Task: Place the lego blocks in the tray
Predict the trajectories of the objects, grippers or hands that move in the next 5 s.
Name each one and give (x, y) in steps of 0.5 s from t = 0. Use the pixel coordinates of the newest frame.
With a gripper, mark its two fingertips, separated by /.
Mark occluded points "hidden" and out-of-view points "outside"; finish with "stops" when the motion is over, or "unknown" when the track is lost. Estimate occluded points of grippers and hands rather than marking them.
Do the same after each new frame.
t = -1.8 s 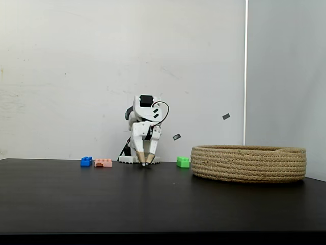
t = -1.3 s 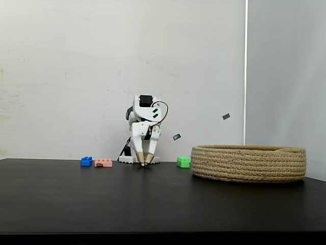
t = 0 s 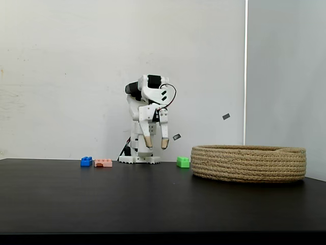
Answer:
green lego block: (183, 162) (183, 162) (183, 162) (183, 162) (187, 153) (195, 138) (203, 123) hidden hidden hidden hidden
gripper: (152, 150)/(162, 149) (165, 146)/(179, 146) (172, 155)/(190, 156) (173, 162)/(194, 163) (173, 170)/(191, 171) (176, 168)/(182, 168) (191, 127)/(198, 126) (210, 142)/(217, 141) (206, 137)/(239, 132) (134, 120)/(163, 118) (96, 130)/(113, 128)

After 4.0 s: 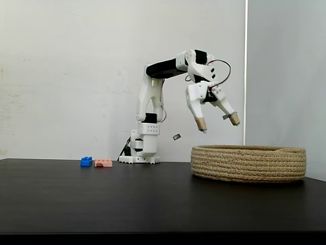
pink lego block: (103, 163) (103, 163) (103, 163) (103, 163) (103, 163) (103, 163) (103, 163) (103, 163) (102, 159) (147, 110) (215, 120)
gripper: (206, 137)/(239, 132) (134, 120)/(163, 118) (96, 130)/(113, 128) (89, 152)/(98, 152) (93, 155)/(98, 155) (98, 160)/(103, 161) (99, 165)/(104, 166) (102, 169)/(106, 170) (102, 166)/(104, 165) (142, 117)/(147, 115) (207, 128)/(215, 126)

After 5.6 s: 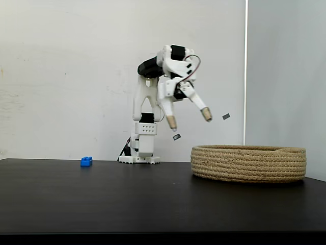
blue lego block: (87, 162) (87, 162) (87, 162) (87, 162) (87, 162) (85, 154) (84, 144) hidden hidden hidden hidden
gripper: (180, 134)/(213, 126) (103, 137)/(125, 138) (82, 143)/(104, 145) (71, 159)/(93, 161) (77, 171)/(97, 171) (74, 171)/(81, 171) (85, 143)/(92, 144) (164, 132)/(172, 131) (217, 136)/(225, 134) (219, 138)/(242, 132) (154, 128)/(154, 128)

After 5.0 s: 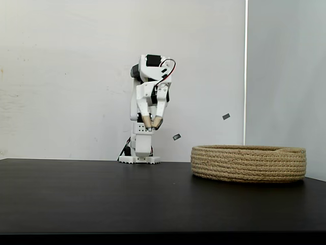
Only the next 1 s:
gripper: (154, 128)/(154, 128) (142, 161)/(142, 161) (142, 168)/(142, 168)

